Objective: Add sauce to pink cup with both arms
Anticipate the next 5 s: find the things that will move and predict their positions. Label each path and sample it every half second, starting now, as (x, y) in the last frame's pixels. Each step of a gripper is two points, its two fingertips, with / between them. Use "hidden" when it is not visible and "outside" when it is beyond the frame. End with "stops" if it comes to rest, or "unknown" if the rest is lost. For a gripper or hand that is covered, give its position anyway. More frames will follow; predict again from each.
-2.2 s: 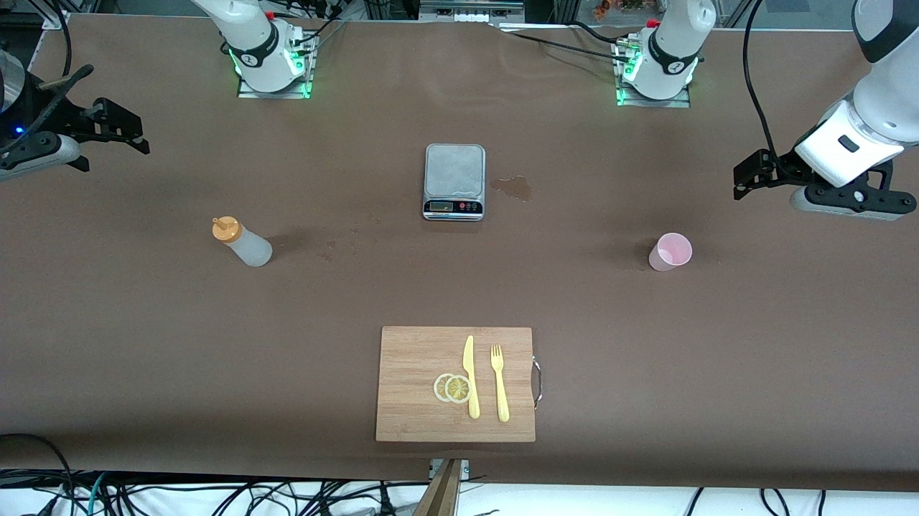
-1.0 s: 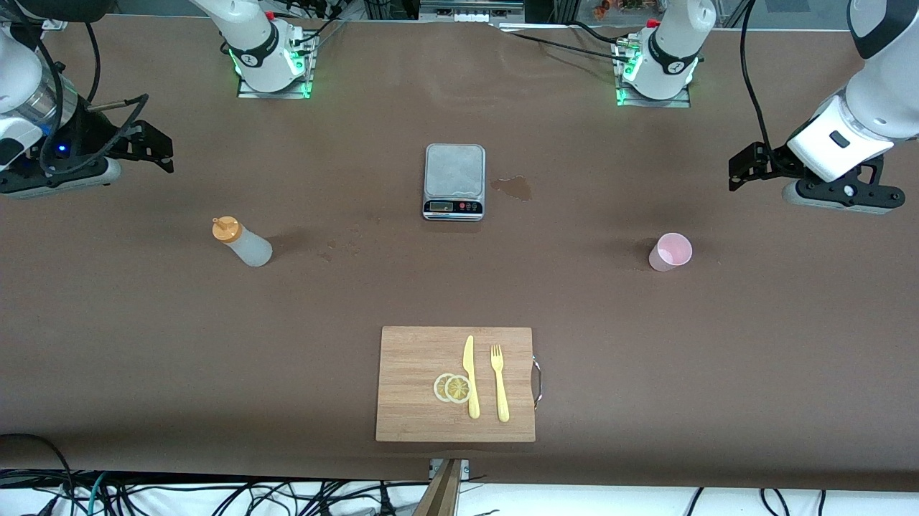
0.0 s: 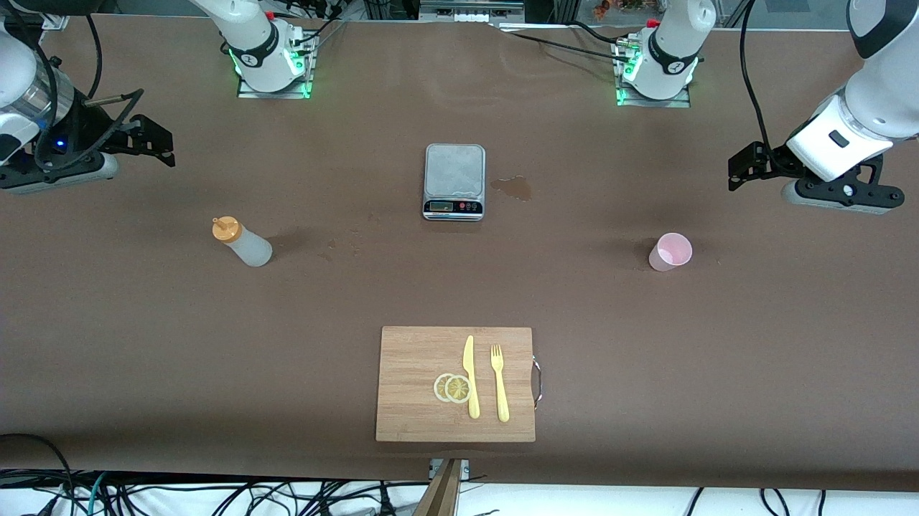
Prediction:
pink cup: (671, 252) (671, 252) (671, 252) (670, 252) (668, 251) (667, 249) (667, 251) (664, 253) (609, 232) (527, 196) (457, 163)
robot's left gripper: (732, 185)/(787, 192) (731, 185)/(786, 192) (711, 182)/(763, 190) (673, 240)/(715, 253) (701, 260)/(739, 279) (676, 254)/(710, 274) (678, 258)/(696, 269) (685, 264)/(687, 265) (635, 241)/(636, 242) (521, 184)/(522, 184) (468, 163)/(469, 163)
robot's right gripper: (113, 174)/(170, 163) (107, 166)/(164, 156) (109, 166)/(165, 156) (115, 170)/(171, 155) (123, 177)/(176, 159) (130, 184)/(181, 164) (130, 184)/(181, 164) (131, 187)/(181, 167) (130, 190)/(175, 161) (95, 199)/(122, 154) (117, 213)/(129, 166)

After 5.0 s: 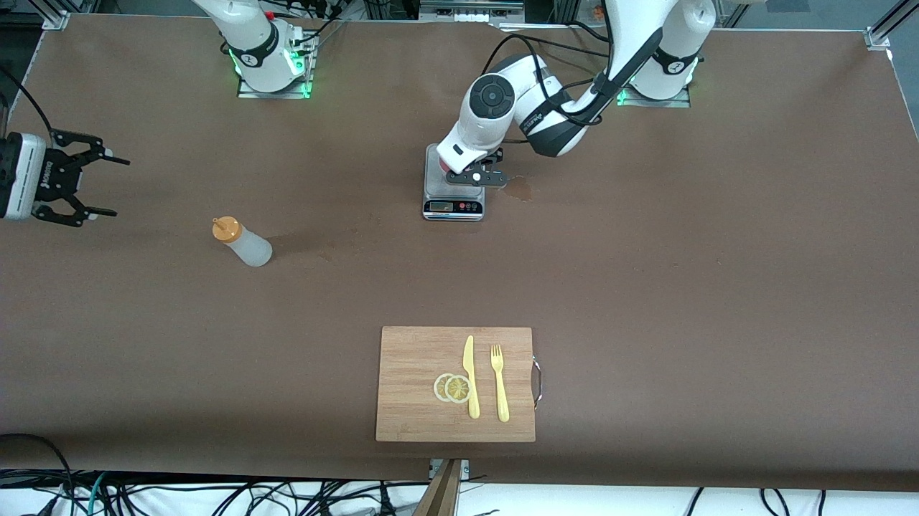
sauce bottle with orange cap: (244, 242) (244, 242) (244, 242) (244, 242) (244, 242) (246, 243) (248, 244) (250, 245) (272, 230) (294, 205) (316, 188)
robot's left gripper: (468, 162)/(469, 162) (461, 165)/(483, 165) (498, 150)/(544, 147) (596, 185)/(647, 188) (729, 192)/(785, 193) (718, 184)/(773, 186) (710, 179)/(763, 183) (708, 176)/(761, 179) stops
robot's right gripper: (115, 211)/(127, 164) (165, 240)/(167, 196) (192, 256)/(193, 215) (213, 259)/(214, 221) (241, 260)/(240, 224) (262, 260)/(260, 226) (272, 249)/(270, 236) (274, 249)/(272, 238) (293, 238)/(291, 227) (312, 215)/(309, 203) (322, 197)/(320, 185)

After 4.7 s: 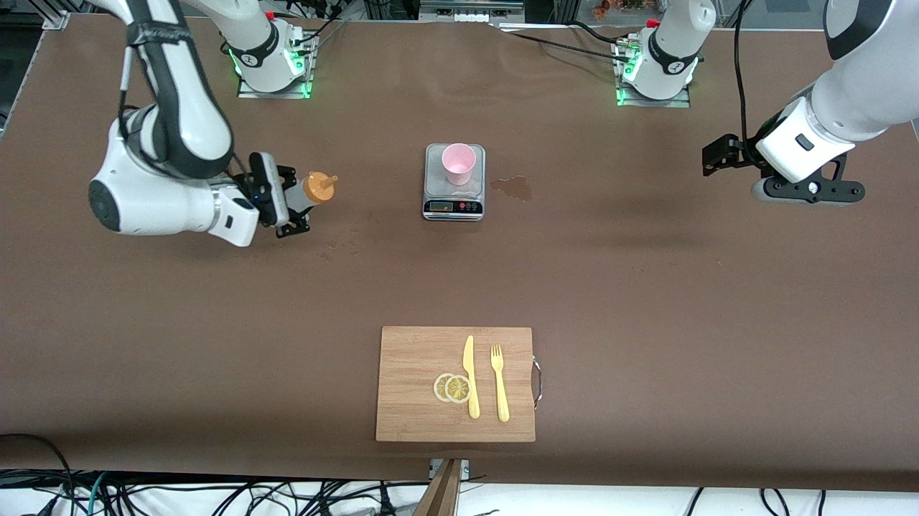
sauce bottle with orange cap: (300, 196) (324, 185) (358, 168) (384, 156) (386, 154) (389, 152) (392, 151) (400, 154) (403, 156) stops
robot's right gripper: (314, 207)/(312, 195) (327, 195)/(326, 183) (356, 178)/(355, 167) (378, 164)/(378, 152) (382, 157)/(382, 146) (383, 160)/(383, 149) (384, 161)/(384, 150) (389, 165)/(389, 154) stops

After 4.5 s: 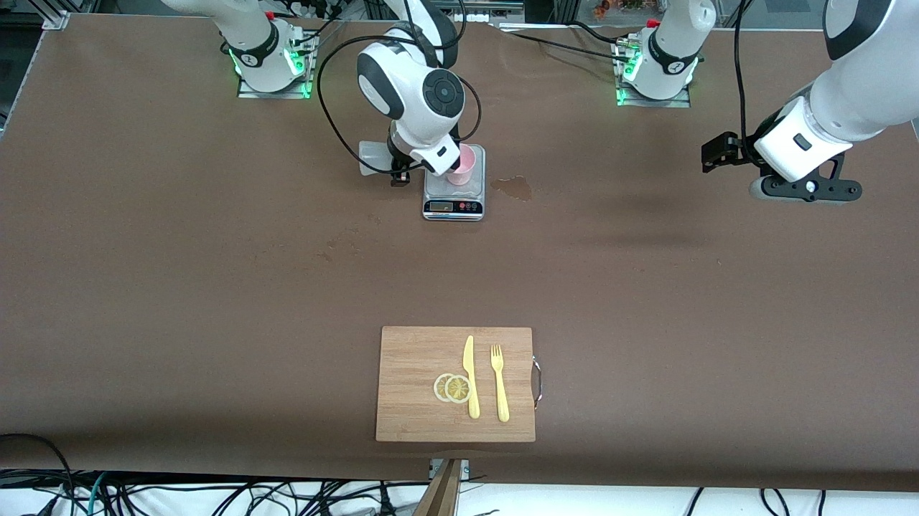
sauce bottle with orange cap: (406, 158) (406, 158) (405, 159) (397, 161) (346, 177) (262, 195) (222, 204) (241, 220) (275, 229) stops
robot's right gripper: (391, 170)/(390, 159) (390, 171)/(389, 161) (393, 169)/(393, 158) (391, 171)/(392, 160) (355, 184)/(354, 172) (280, 202)/(277, 189) (239, 209)/(235, 198) (264, 223)/(261, 213) (296, 230)/(294, 220) (298, 239)/(292, 213) (272, 242)/(264, 208)

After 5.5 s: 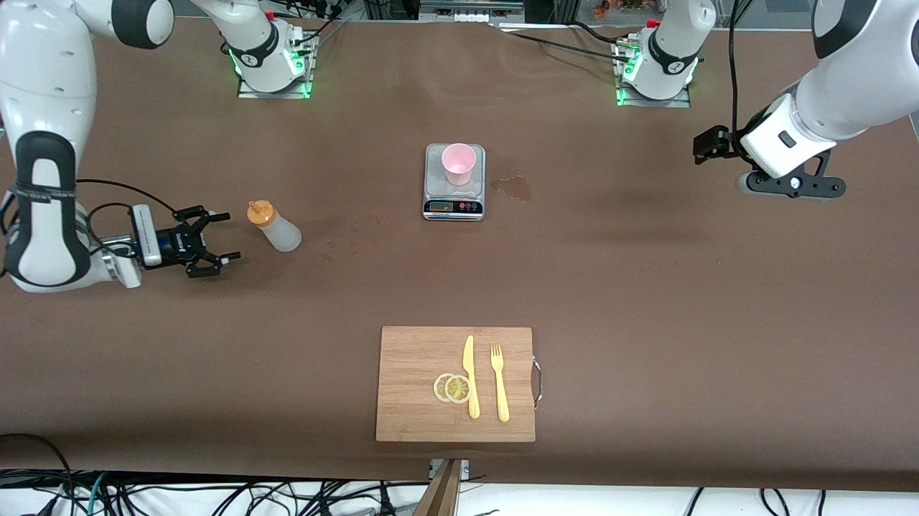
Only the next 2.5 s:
robot's right gripper: (239, 252)/(229, 216) (188, 250)/(186, 205) (123, 205)/(149, 162) (98, 169)/(144, 142) (95, 164)/(149, 146) (87, 154)/(144, 143)

